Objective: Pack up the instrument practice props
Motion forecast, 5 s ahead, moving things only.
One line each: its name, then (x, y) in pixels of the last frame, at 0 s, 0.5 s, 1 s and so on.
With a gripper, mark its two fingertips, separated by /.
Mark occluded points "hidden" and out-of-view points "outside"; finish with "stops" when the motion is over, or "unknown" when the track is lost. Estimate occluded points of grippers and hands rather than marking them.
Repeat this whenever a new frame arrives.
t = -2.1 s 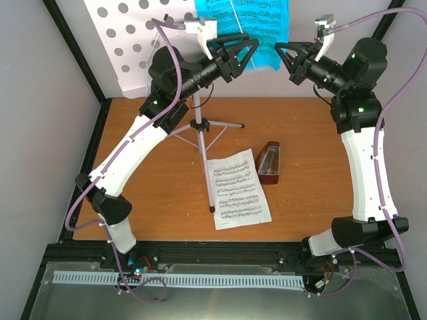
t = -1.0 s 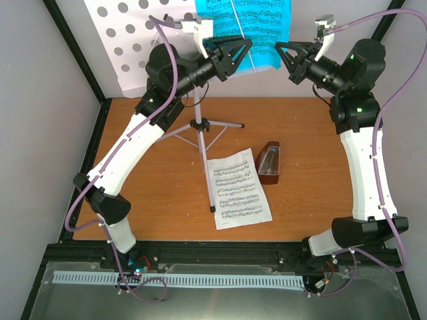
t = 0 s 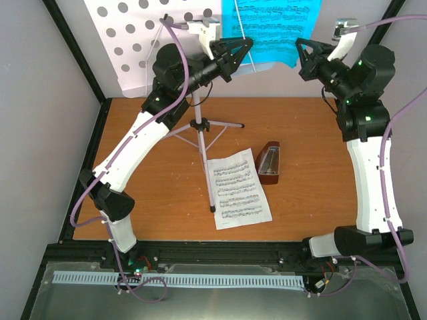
blue sheet music page: (269, 27) (330, 34) (333, 62) (297, 105) (272, 145) (258, 170) (243, 179) (239, 179) (239, 179) (239, 179) (234, 182)
robot's left gripper: (248, 40)/(249, 41) (245, 34)/(250, 36) (243, 42)/(257, 52) (241, 74)/(251, 90) (225, 137)/(234, 150) (200, 153)/(214, 160) (194, 158)/(210, 162) (195, 157)/(210, 156) (199, 153)/(211, 154) (203, 155)/(207, 156) (189, 161)/(198, 162)
robot's right gripper: (298, 41)/(298, 41) (360, 68)/(361, 68) (338, 110)/(339, 110) (305, 141)/(306, 141) (281, 179)/(281, 179) (270, 188)/(271, 188) (258, 193)/(259, 193) (254, 191)/(271, 191) (261, 179)/(284, 180) stops

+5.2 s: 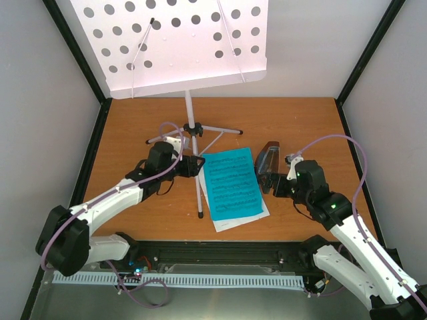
pale pink tripod music stand: (181, 80) (183, 81) (195, 83) (211, 85) stops
robot's left gripper: (190, 158)/(204, 160) (197, 159)/(200, 159) (208, 163)/(210, 164) (199, 148)/(216, 159) (176, 136)/(192, 143) (172, 145)/(189, 153) (173, 144)/(190, 152) (172, 144)/(189, 153) stops
robot's right gripper: (259, 176)/(282, 178) (262, 176)/(285, 179) (259, 173)/(281, 176) (242, 160)/(254, 160) (220, 147)/(227, 145) (216, 137)/(218, 136) (219, 139)/(220, 138) (216, 150)/(226, 131) (225, 156)/(247, 141) (220, 136)/(233, 145) (217, 128)/(223, 141)

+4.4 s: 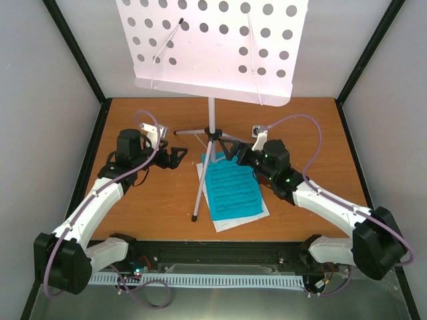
robot's right gripper: (221, 141)/(238, 144) (216, 129)/(223, 143) (220, 135)/(224, 145) (218, 135)/(221, 145) (216, 140)/(217, 142) (221, 135)/(223, 144) (220, 138)/(221, 142) (220, 138)/(222, 141) (220, 137)/(223, 140) (219, 137)/(220, 138) (218, 141)/(219, 141)

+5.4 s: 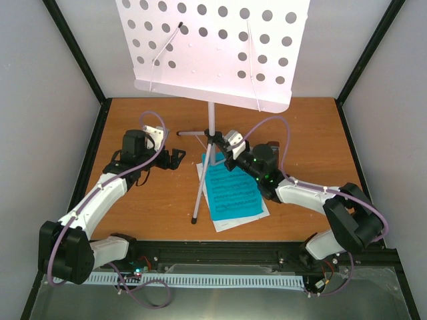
pale pink tripod music stand: (211, 89) (212, 88) (212, 87) (212, 87) (212, 87) (212, 87) (211, 84) (207, 81) (204, 66) (197, 58) (194, 70)
robot's left gripper: (164, 147)/(185, 153) (163, 146)/(184, 152) (174, 144)/(191, 149) (190, 150)/(202, 155) (202, 158)/(210, 162) (208, 158)/(212, 161) (210, 156)/(211, 157) (206, 151)/(207, 153) (203, 123)/(205, 125) (200, 117)/(202, 120) (193, 130)/(195, 132)
robot's right gripper: (216, 142)/(218, 140) (218, 144)/(226, 133) (253, 126)/(279, 114) (244, 113)/(260, 105) (221, 113)/(228, 104) (210, 98)/(215, 87) (206, 96)/(209, 91) (202, 98)/(204, 93) (196, 80)/(199, 75) (191, 79)/(194, 74) (188, 87)/(192, 84)

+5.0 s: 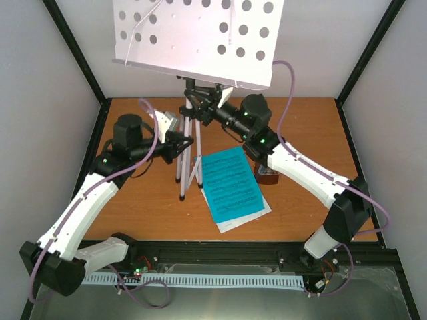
pale pink tripod music stand: (194, 71) (170, 104) (170, 132) (171, 144) (175, 149) stops
robot's left gripper: (190, 137)/(192, 139) (181, 174)/(184, 174) (179, 185)/(181, 185) (178, 187)/(181, 186) (178, 186)/(182, 184) (172, 174)/(190, 172) (172, 203)/(188, 198) (179, 206)/(190, 201) (181, 195)/(196, 191) (164, 125)/(180, 123) (91, 155)/(107, 140)
robot's right gripper: (185, 93)/(189, 90) (170, 134)/(174, 133) (169, 152)/(173, 152) (169, 158)/(173, 159) (172, 158)/(180, 157) (178, 155)/(195, 153) (192, 183)/(212, 182) (191, 188)/(212, 187) (197, 179)/(219, 174) (248, 120)/(273, 119) (313, 148)/(335, 159)

